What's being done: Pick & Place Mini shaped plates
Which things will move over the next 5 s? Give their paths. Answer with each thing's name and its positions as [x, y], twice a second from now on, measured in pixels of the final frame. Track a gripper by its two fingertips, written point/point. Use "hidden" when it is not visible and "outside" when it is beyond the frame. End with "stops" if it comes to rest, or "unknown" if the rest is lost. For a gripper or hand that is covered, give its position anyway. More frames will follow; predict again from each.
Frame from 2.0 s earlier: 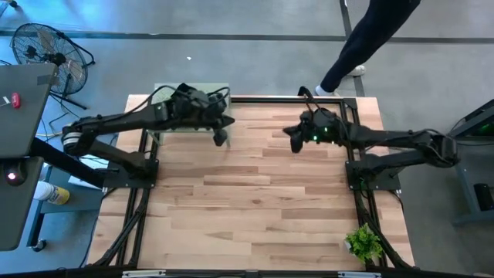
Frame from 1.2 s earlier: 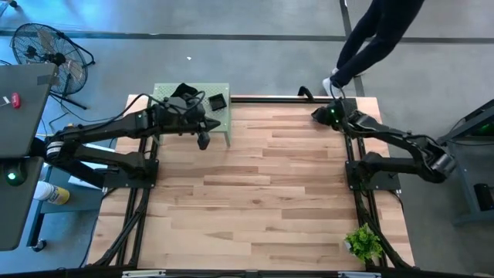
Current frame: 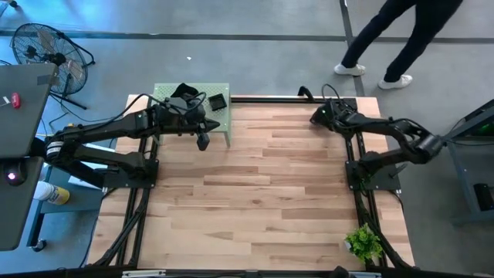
small black shaped plate: [321, 117] [301, 135] [269, 164] [235, 181] [222, 184] [222, 184] [222, 184] [222, 184] [220, 187] [214, 147] [186, 114]
robot's left gripper: [220, 124]/[220, 124] [218, 133]/[218, 133] [213, 144]/[213, 144] [213, 153]/[213, 153] [208, 158]/[208, 158] [206, 162]/[206, 162] [211, 181]/[213, 182] [209, 183]/[214, 183] [212, 184]/[212, 185] [209, 142]/[209, 142] [179, 101]/[179, 101]
robot's right gripper: [329, 123]/[329, 123] [313, 128]/[313, 128] [279, 161]/[279, 161] [239, 173]/[239, 173] [227, 175]/[229, 173] [250, 161]/[250, 161] [274, 162]/[274, 162] [276, 159]/[276, 159] [277, 159]/[277, 159] [276, 158]/[276, 158] [275, 155]/[275, 155]

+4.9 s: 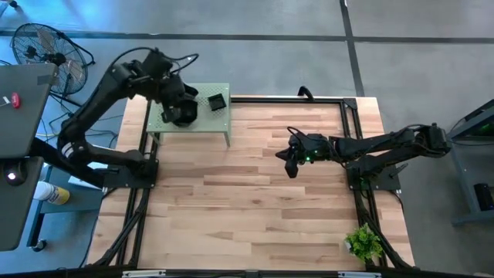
robot's left gripper: [182, 103]/[182, 103] [181, 101]/[181, 101] [180, 106]/[180, 106] [183, 103]/[182, 109] [187, 114]/[187, 116] [222, 130]/[222, 130] [223, 135]/[223, 135] [210, 136]/[210, 136] [194, 141]/[194, 141] stops
robot's right gripper: [275, 156]/[275, 156] [275, 155]/[275, 155] [275, 155]/[275, 155] [275, 154]/[275, 154] [275, 154]/[275, 154] [285, 142]/[285, 142] [303, 141]/[303, 141] [313, 141]/[313, 141] [313, 139]/[313, 139] [312, 140]/[312, 140] [316, 131]/[316, 131]

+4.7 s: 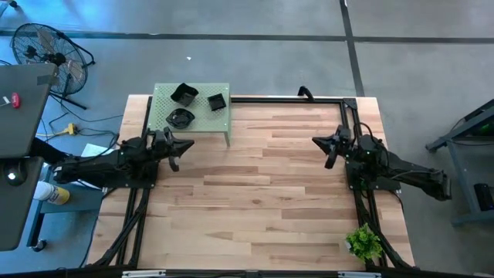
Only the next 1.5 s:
robot's right gripper: [312, 140]/[312, 140] [316, 131]/[316, 131] stops

